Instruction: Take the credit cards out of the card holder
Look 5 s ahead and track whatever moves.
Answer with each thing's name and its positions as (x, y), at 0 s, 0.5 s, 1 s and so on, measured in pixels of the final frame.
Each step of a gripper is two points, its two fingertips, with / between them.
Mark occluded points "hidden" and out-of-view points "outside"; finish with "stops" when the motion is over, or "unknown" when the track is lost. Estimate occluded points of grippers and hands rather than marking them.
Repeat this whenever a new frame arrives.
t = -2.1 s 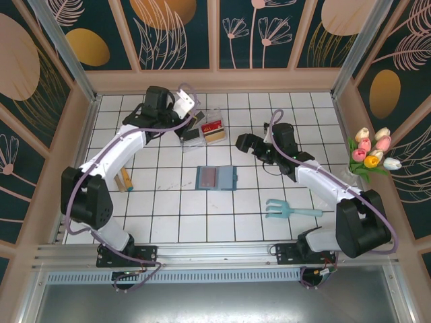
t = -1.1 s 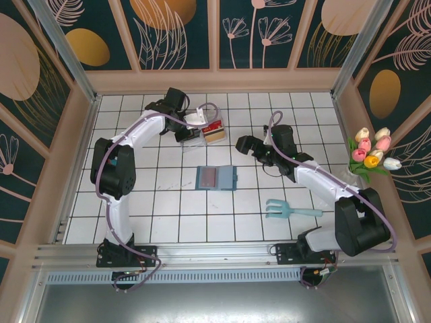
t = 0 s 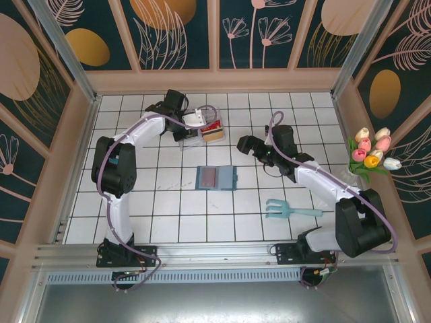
robot's left gripper: (188, 130)/(189, 133) (190, 131)/(190, 132) (192, 131)/(192, 131) (188, 129)/(189, 133) (188, 111)/(192, 118) (160, 105)/(178, 111) (139, 123)/(163, 118) (146, 136)/(168, 129) (164, 149)/(179, 143) (194, 165)/(203, 161) (208, 167)/(215, 163)
robot's right gripper: (240, 144)/(257, 152) (240, 144)/(257, 152) (240, 144)/(257, 152) (241, 143)/(258, 152) (240, 146)/(257, 154) (215, 164)/(233, 166) (206, 176)/(225, 175) (208, 176)/(224, 176) (216, 175)/(228, 175) (220, 175)/(228, 176) (221, 173)/(228, 174)

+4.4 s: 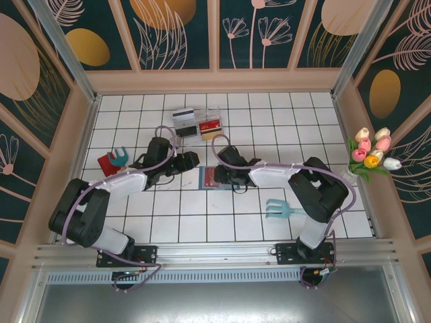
robot's left gripper: (189, 163)/(198, 159) (207, 165)/(214, 161) (210, 169)/(218, 165) (218, 168)/(225, 165) (230, 170)/(238, 167) (225, 166)/(232, 164) (201, 167)/(205, 165) (203, 174)/(206, 172) (206, 177)/(208, 175) stops
robot's right gripper: (219, 175)/(228, 176) (221, 175)/(229, 175) (221, 172)/(228, 173) (233, 153)/(246, 155) (243, 147)/(261, 154) (242, 150)/(258, 156) (224, 165)/(232, 167) (220, 176)/(223, 177) (219, 177)/(222, 178) stops

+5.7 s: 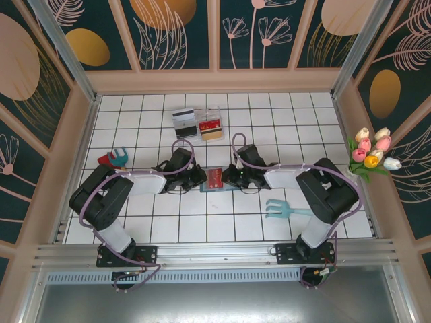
red credit card: (215, 178) (220, 178) (221, 178) (222, 177) (225, 176) (228, 158) (227, 139) (228, 137) (224, 128) (215, 117) (212, 116)
robot's left gripper: (204, 179)/(206, 178) (208, 175)/(211, 173) (215, 178)/(216, 177) (214, 180)/(216, 179) (213, 179)/(216, 177) (214, 163)/(221, 157) (220, 146)/(223, 142) (226, 138)/(226, 137) (224, 135)/(224, 134) (211, 112)/(211, 113) (213, 112)/(213, 112)
robot's right gripper: (222, 179)/(223, 179) (226, 178)/(226, 178) (227, 177)/(227, 177) (224, 179)/(226, 181) (228, 177)/(228, 177) (231, 159)/(231, 159) (230, 142)/(230, 142) (232, 139)/(232, 140) (235, 139)/(238, 146) (241, 148)/(256, 157) (244, 152)/(260, 162)

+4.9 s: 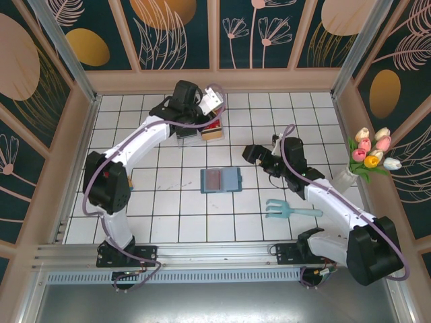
red credit card: (211, 116) (212, 116) (211, 122) stops
robot's left gripper: (213, 113)/(213, 114) (213, 115)/(213, 115) (210, 123)/(210, 124) (210, 124)/(210, 124) (208, 124)/(209, 125) (208, 122)/(209, 125) (207, 120)/(209, 125) (194, 104)/(207, 115) (165, 130)/(187, 130) (163, 145)/(184, 140) (170, 149)/(189, 143)
robot's right gripper: (244, 152)/(260, 160) (243, 152)/(259, 162) (242, 151)/(257, 163) (241, 153)/(256, 166) (240, 154)/(255, 166) (238, 150)/(253, 162) (239, 150)/(253, 162) (229, 152)/(247, 162) (214, 175)/(234, 177) (215, 183)/(236, 182) (220, 182)/(237, 182)

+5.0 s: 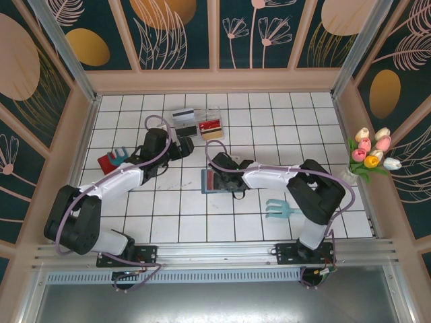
robot's left gripper: (170, 149)/(189, 143) (193, 165)/(205, 161) (208, 168)/(217, 164) (211, 172)/(221, 167) (213, 173)/(221, 169) (218, 172)/(225, 169) (236, 171)/(244, 169) (232, 173)/(242, 169) (202, 165)/(209, 161) (203, 176)/(206, 174) (207, 177)/(210, 176)
robot's right gripper: (220, 182)/(237, 182) (224, 181)/(236, 182) (224, 181)/(235, 182) (225, 181)/(235, 182) (224, 181)/(236, 182) (227, 167)/(245, 169) (245, 155)/(265, 163) (246, 157)/(265, 165) (233, 166)/(243, 171) (224, 173)/(229, 176) (222, 175)/(225, 177)

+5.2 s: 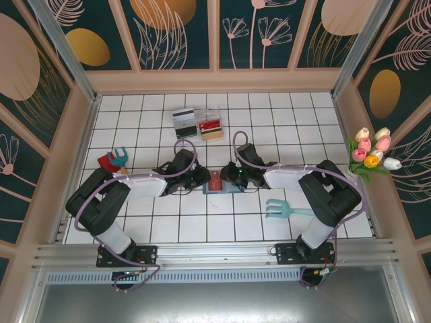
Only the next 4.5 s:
red credit card: (215, 180) (215, 180) (215, 180) (215, 180) (215, 181) (216, 181) (219, 181) (220, 181) (226, 180) (237, 166)
robot's left gripper: (207, 178)/(210, 177) (207, 180)/(209, 179) (206, 181)/(208, 180) (205, 180)/(207, 179) (210, 177)/(211, 176) (209, 178)/(210, 178) (209, 178)/(210, 178) (209, 179)/(210, 178) (208, 178)/(210, 178) (208, 167)/(218, 164)
robot's right gripper: (221, 176)/(224, 178) (221, 177)/(224, 179) (221, 178)/(223, 179) (221, 178)/(222, 179) (222, 179)/(223, 179) (224, 178)/(224, 179) (225, 178)/(229, 179) (224, 179)/(228, 180) (232, 178)/(232, 178) (242, 163)/(243, 163)

